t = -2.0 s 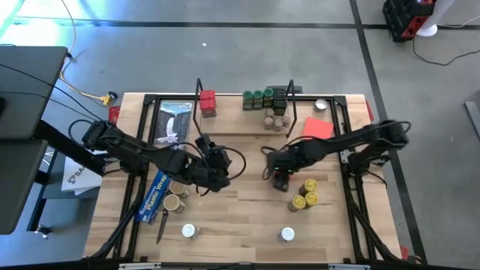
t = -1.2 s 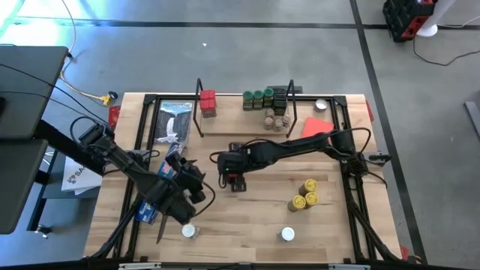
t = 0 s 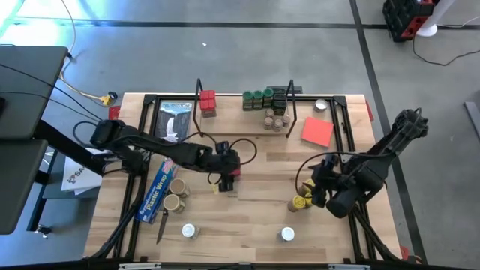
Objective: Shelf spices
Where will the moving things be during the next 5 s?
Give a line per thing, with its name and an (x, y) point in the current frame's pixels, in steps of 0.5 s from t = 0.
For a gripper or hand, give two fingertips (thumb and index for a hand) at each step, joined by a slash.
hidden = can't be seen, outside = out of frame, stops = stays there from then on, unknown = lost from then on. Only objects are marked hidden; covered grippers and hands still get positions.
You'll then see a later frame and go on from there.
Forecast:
red-lidded spice tin: (233, 173) hidden hidden hidden hidden hidden hidden (209, 116) stops
robot's left gripper: (237, 162)/(239, 175) (235, 165)/(236, 177) (231, 154)/(231, 164) (218, 112)/(219, 122) (213, 113)/(214, 125) (209, 106)/(210, 118) (208, 103)/(209, 116) (214, 114)/(218, 127) (227, 158)/(233, 171) (224, 161)/(230, 174) (224, 161)/(231, 173)
robot's right gripper: (303, 183)/(308, 168) (302, 185)/(306, 170) (301, 185)/(306, 170) (301, 185)/(306, 170) (301, 185)/(306, 170) (301, 185)/(306, 170) (301, 185)/(306, 170) (298, 185)/(303, 170) (292, 224)/(287, 207) (289, 241)/(283, 225) (287, 237)/(279, 222)

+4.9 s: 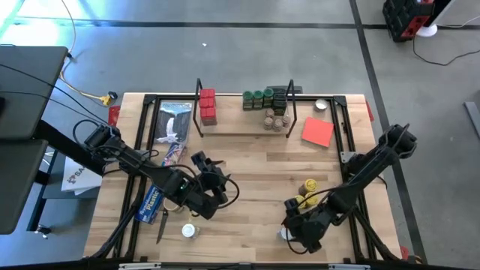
white-capped spice jar: (286, 235) (274, 213) (260, 195) (254, 193) (253, 193) (253, 193) (253, 193) hidden hidden (253, 193) hidden
robot's left gripper: (224, 161)/(231, 173) (224, 161)/(231, 174) (224, 163)/(231, 175) (225, 165)/(231, 178) (225, 165)/(231, 178) (226, 170)/(230, 183) (256, 185)/(250, 198) (259, 182)/(247, 192) (264, 186)/(251, 196) stops
robot's right gripper: (289, 240)/(281, 224) (276, 221)/(270, 209) (258, 199)/(253, 188) (257, 197)/(252, 186) (254, 198)/(250, 187) (255, 195)/(251, 179) (284, 190)/(283, 172) (288, 190)/(290, 172) stops

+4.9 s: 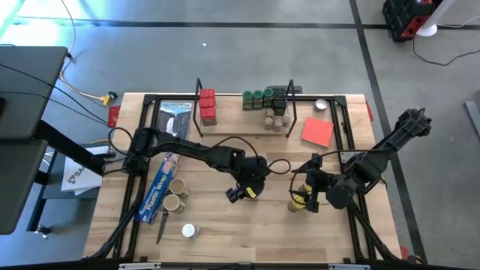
robot's left gripper: (263, 189)/(253, 197) (258, 174)/(253, 183) (247, 133)/(247, 143) (233, 95)/(236, 103) (224, 83)/(228, 90) (220, 86)/(224, 93) (219, 87)/(223, 94) (218, 87)/(225, 96) (224, 81)/(230, 92) (220, 163)/(220, 179) (187, 214)/(182, 229)

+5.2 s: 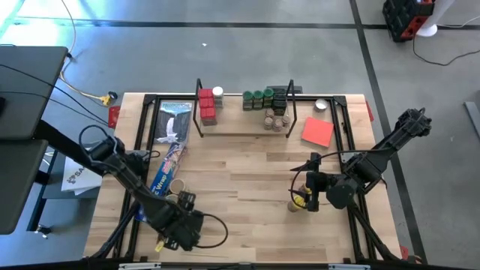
robot's left gripper: (189, 212)/(184, 228) (186, 216)/(182, 234) (191, 212)/(185, 230) (205, 192)/(201, 209) (200, 198)/(204, 215) (203, 196)/(206, 213) (203, 198)/(205, 210) (216, 176)/(216, 181) (200, 186)/(203, 192) (186, 195)/(196, 211) (193, 190)/(204, 205)

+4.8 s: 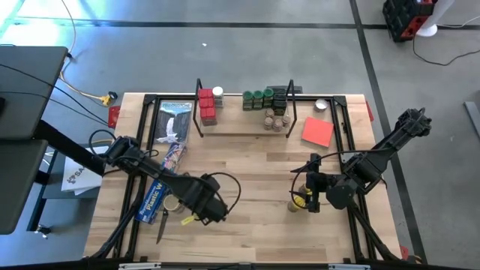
human hand: outside outside outside outside outside outside (219, 268)/(210, 256) (219, 265)/(211, 250) (216, 261)/(209, 244) (214, 259)/(207, 241) (210, 257)/(202, 240)
robot's left gripper: (193, 191)/(204, 207) (188, 195)/(199, 210) (193, 196)/(202, 209) (195, 198)/(200, 207) (210, 184)/(214, 194) (228, 122)/(228, 132) (229, 104)/(227, 114) (231, 100)/(229, 111) (231, 91)/(231, 103) stops

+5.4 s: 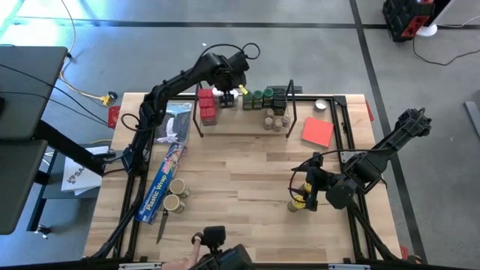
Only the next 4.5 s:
human hand: (206, 256)/(197, 238) (197, 252)/(189, 235) (194, 252)/(187, 236) (195, 253)/(187, 238) (196, 254)/(189, 239) (198, 258)/(191, 243) (199, 259)/(193, 245) outside outside outside
robot's left gripper: (226, 83)/(228, 96) (217, 81)/(218, 91) (217, 84)/(218, 88) (217, 85)/(218, 88) (218, 86)/(219, 90) (219, 90)/(220, 93) (221, 92)/(222, 96) (220, 86)/(221, 90) (212, 85)/(214, 88) (197, 151)/(199, 155)

